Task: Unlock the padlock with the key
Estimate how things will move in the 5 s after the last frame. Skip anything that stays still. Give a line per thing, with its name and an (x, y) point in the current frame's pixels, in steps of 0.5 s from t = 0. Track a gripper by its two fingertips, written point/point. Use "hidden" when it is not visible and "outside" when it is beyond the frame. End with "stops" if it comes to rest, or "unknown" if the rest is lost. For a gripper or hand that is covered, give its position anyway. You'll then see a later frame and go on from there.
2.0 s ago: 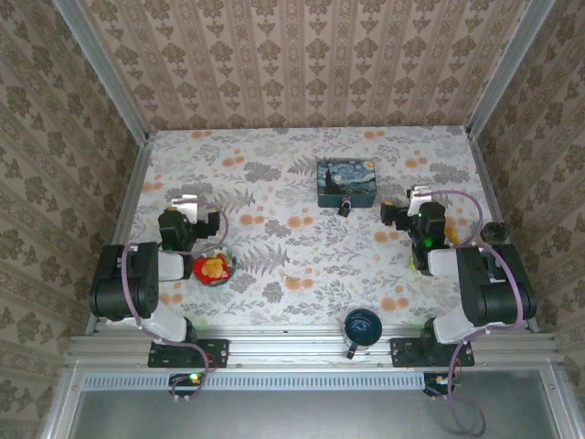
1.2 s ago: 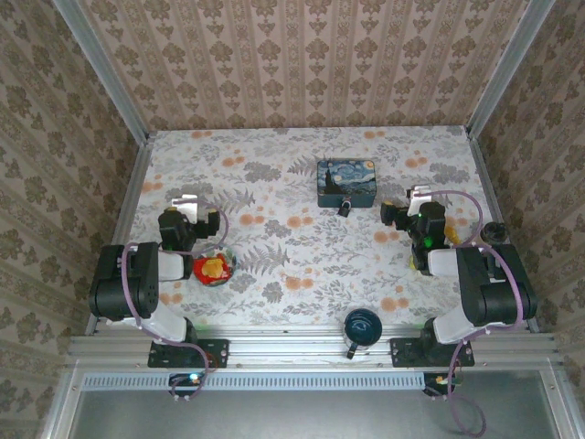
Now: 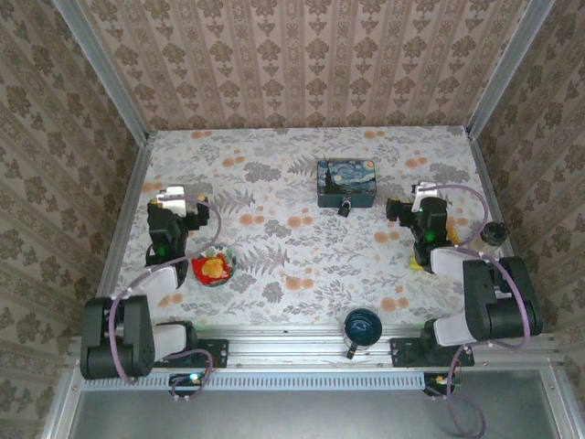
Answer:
robot's left gripper: (165, 197)/(199, 196) (179, 197)/(214, 195) (254, 240)/(281, 258) (275, 263)/(292, 283) (281, 267)/(292, 283) (286, 261)/(289, 265) (277, 251)/(288, 257) (279, 265)/(288, 267) (280, 268)/(290, 271) (280, 269)/(288, 271) (281, 269)/(285, 271)
robot's right gripper: (396, 198)/(428, 200) (406, 190)/(440, 197) (390, 198)/(426, 205) (392, 198)/(427, 206) stops

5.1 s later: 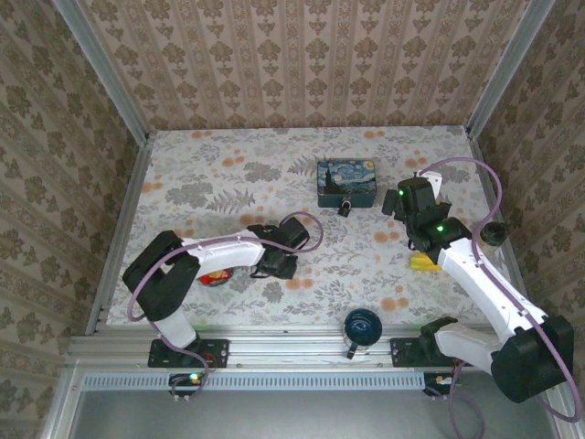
robot's left gripper: (281, 270)/(284, 271) (279, 268)/(279, 268) (274, 268)/(277, 268) (275, 266)/(278, 267) (274, 269)/(281, 270) (276, 268)/(276, 268) (275, 240)/(275, 240) (287, 205)/(287, 205) (289, 202)/(289, 202) (289, 203)/(289, 203) (293, 205)/(293, 205)
robot's right gripper: (396, 197)/(432, 205) (396, 197)/(431, 205) (396, 196)/(431, 205) (395, 196)/(431, 205) (396, 196)/(431, 205) (396, 195)/(432, 204) (352, 203)/(380, 207) (300, 220)/(312, 217) (292, 214)/(300, 210) (289, 216)/(297, 211) (291, 216)/(293, 214)

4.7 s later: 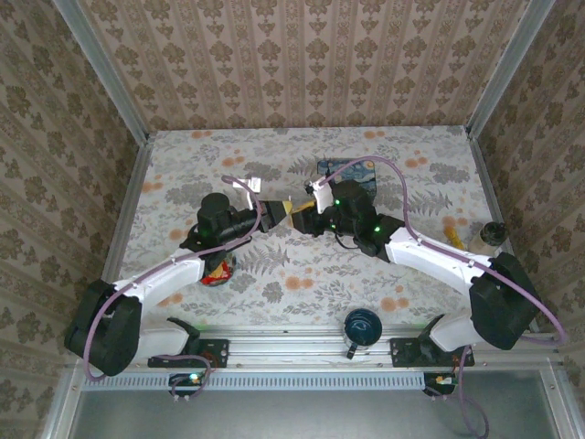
small silver key: (290, 200) (301, 205) (313, 209) (315, 212) (311, 211) (308, 210) (306, 208) (304, 208) (301, 211) (298, 223) (295, 235)
robot's left gripper: (291, 204)/(291, 204) (294, 204)/(295, 204) (282, 198)/(287, 199) (273, 194)/(281, 199) (273, 203)/(280, 214) (293, 200)/(292, 208) (296, 201)/(294, 208) (298, 204)/(298, 206) (296, 209)/(296, 209) (291, 228)/(291, 228) (291, 234)/(291, 234)
robot's right gripper: (291, 215)/(298, 211) (295, 214)/(295, 213) (314, 212)/(314, 212) (316, 214)/(316, 213) (314, 215)/(314, 214) (308, 210)/(309, 210) (306, 209)/(307, 208) (306, 210)/(306, 209) (305, 221)/(312, 205) (311, 232)/(313, 217) (303, 228)/(304, 219)

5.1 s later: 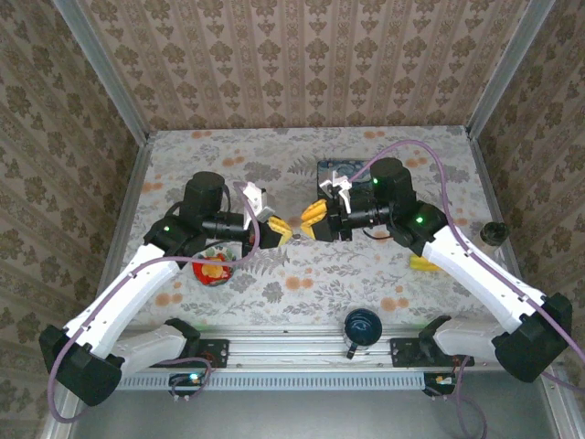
small silver key: (294, 237) (294, 233) (293, 229) (293, 227) (293, 222) (329, 209) (384, 218) (398, 221) stops
robot's left gripper: (291, 234)/(291, 234) (292, 231)/(292, 231) (292, 227)/(292, 227) (290, 227)/(290, 227) (282, 207)/(286, 220) (269, 182)/(295, 198) (306, 193)/(330, 199) (337, 204)/(356, 210) (336, 201)/(353, 207) (335, 201)/(350, 206) (339, 202)/(348, 205)
robot's right gripper: (301, 227)/(302, 219) (297, 230)/(297, 223) (295, 233)/(295, 226) (295, 230)/(295, 229) (296, 225)/(296, 225) (331, 201)/(331, 201) (388, 212)/(389, 212) (403, 213)/(403, 213) stops

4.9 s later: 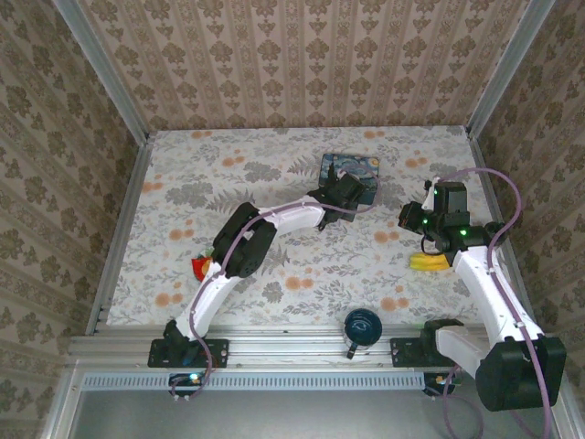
small silver key: (399, 222) (391, 222) (383, 222) (372, 222) (363, 221) (362, 221) (362, 222) (362, 227) (358, 234) (350, 236) (341, 237)
Starry Night tin box: (349, 179) (325, 186) (301, 193) (296, 198) (311, 200) (314, 200) (315, 198) (315, 196) (317, 196) (316, 198) (309, 198)
robot's left gripper: (338, 201)/(349, 205) (338, 202)/(346, 205) (297, 210)/(306, 211) (279, 224)/(287, 223) (303, 228)/(312, 227) (306, 223)/(325, 222) (305, 220)/(320, 222) (307, 220)/(316, 221) (319, 224)/(327, 222) (313, 226)/(320, 222) (306, 227)/(312, 221)
robot's right gripper: (403, 212)/(404, 212) (403, 212)/(403, 212) (392, 215)/(392, 215) (370, 218)/(371, 219) (364, 221)/(365, 221) (364, 222)/(365, 222) (365, 221)/(365, 222) (365, 224)/(365, 224) (362, 237)/(362, 237) (353, 238)/(354, 238) (344, 231)/(345, 231)

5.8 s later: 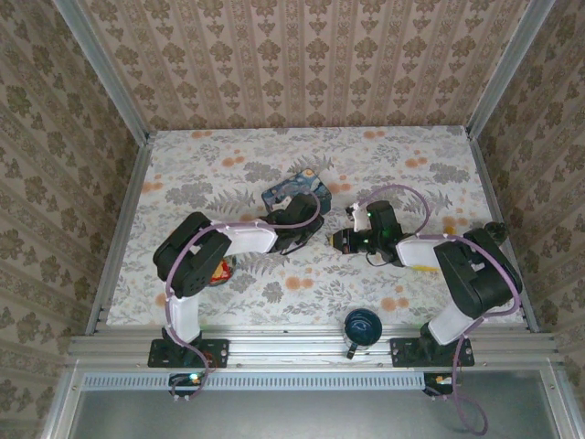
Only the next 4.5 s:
robot's right gripper: (331, 240)/(331, 240) (329, 239)/(329, 239) (328, 238)/(328, 238) (330, 236)/(330, 235) (330, 235)/(330, 235) (330, 233)/(330, 233) (330, 232)/(330, 232) stops

